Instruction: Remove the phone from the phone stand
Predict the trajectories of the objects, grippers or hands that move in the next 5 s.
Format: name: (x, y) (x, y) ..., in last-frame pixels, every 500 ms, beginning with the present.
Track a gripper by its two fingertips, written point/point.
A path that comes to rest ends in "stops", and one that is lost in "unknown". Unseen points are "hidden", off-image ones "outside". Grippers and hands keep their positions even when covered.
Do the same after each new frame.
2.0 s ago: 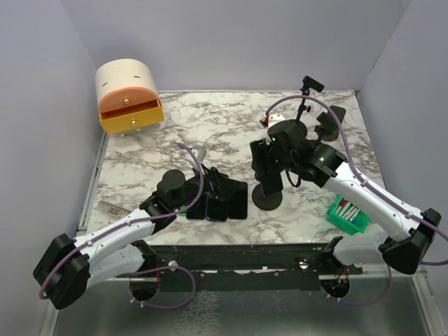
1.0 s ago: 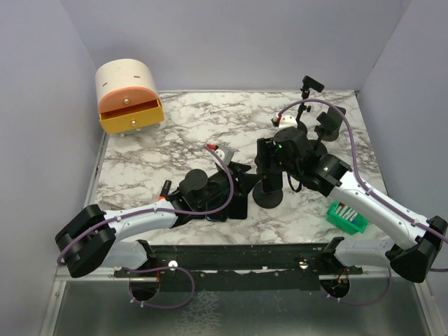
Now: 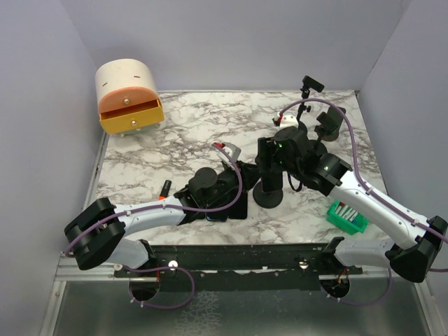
black phone with purple edge: (270, 175) (268, 175) (266, 176) (267, 176) (267, 177) (266, 175) (270, 170) (274, 168) (271, 163) (262, 159) (262, 157)
robot's left gripper: (261, 167)/(265, 170) (255, 168)/(259, 170) (253, 169)/(256, 170) (255, 170)/(257, 170) (256, 167)/(258, 168) (257, 166)/(260, 168) (245, 165)/(258, 170) (230, 159)/(244, 176) (250, 159)/(260, 178) (253, 154)/(261, 162) (258, 163)/(261, 166)
robot's right gripper: (258, 159)/(279, 155) (257, 159)/(278, 157) (257, 159)/(277, 159) (260, 160)/(279, 160) (260, 164)/(278, 162) (257, 162)/(274, 158) (259, 156)/(274, 151) (267, 154)/(285, 151) (261, 149)/(279, 148) (255, 145)/(274, 145) (254, 143)/(274, 144)

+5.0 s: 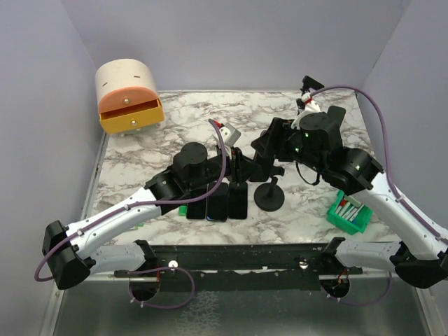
black phone with purple edge: (262, 157) (262, 156) (260, 158) (226, 159) (217, 178) (213, 187) (213, 189) (213, 192) (213, 195) stops
black round-base phone stand: (269, 188) (269, 188) (269, 188) (269, 188) (269, 188) (269, 188) (271, 178) (274, 161) (288, 145) (286, 143) (284, 143)
robot's left gripper: (257, 163)/(261, 166) (260, 164)/(260, 164) (255, 167)/(255, 167) (225, 170)/(225, 170) (214, 195)/(214, 195) (212, 195)/(212, 195) (212, 197)/(212, 197) (212, 198)/(212, 198) (212, 201)/(212, 201) stops
robot's right gripper: (254, 143)/(274, 144) (254, 142)/(273, 144) (256, 145)/(278, 144) (275, 172)/(292, 162) (278, 175)/(294, 174) (279, 172)/(288, 172) (280, 169)/(283, 169) (286, 150)/(287, 150) (303, 126)/(303, 126) (299, 125)/(299, 125) (295, 124)/(302, 127)

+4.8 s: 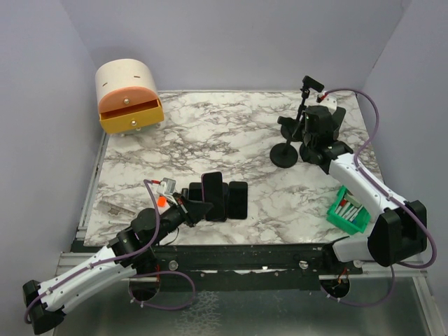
black phone with purple edge: (213, 197) (216, 199) (227, 199) (250, 200) (264, 199) stops
robot's left gripper: (212, 204)/(212, 204) (213, 206)/(213, 206) (222, 206)/(222, 206) (251, 207)/(251, 207) (266, 205)/(266, 205) (269, 203)/(269, 203) (268, 204)/(268, 204) (267, 202)/(268, 202) (264, 204)/(266, 203) (258, 206)/(264, 204) (255, 205)/(262, 203)
robot's right gripper: (299, 126)/(300, 126) (285, 122)/(307, 130) (310, 123)/(335, 129) (320, 165)/(344, 167) (323, 172)/(347, 173) (323, 173)/(346, 175) stops

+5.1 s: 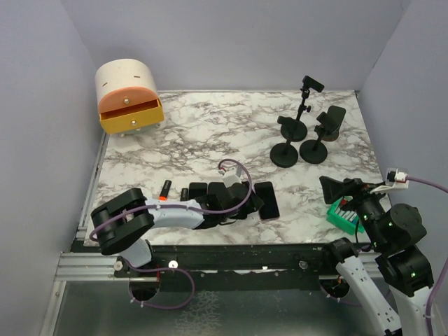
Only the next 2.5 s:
green bin of markers: (349, 212) (352, 209) (354, 204) stops
robot's left gripper: (255, 203)/(262, 202) (225, 184)/(237, 185) (184, 185)/(201, 190) (189, 189)/(207, 194) (186, 188)/(204, 193) (181, 188)/(206, 183)
robot's right gripper: (322, 175)/(344, 177) (284, 185)/(301, 188) (273, 196)/(288, 201) (270, 197)/(283, 201) (266, 196)/(275, 200) (268, 185)/(285, 191)

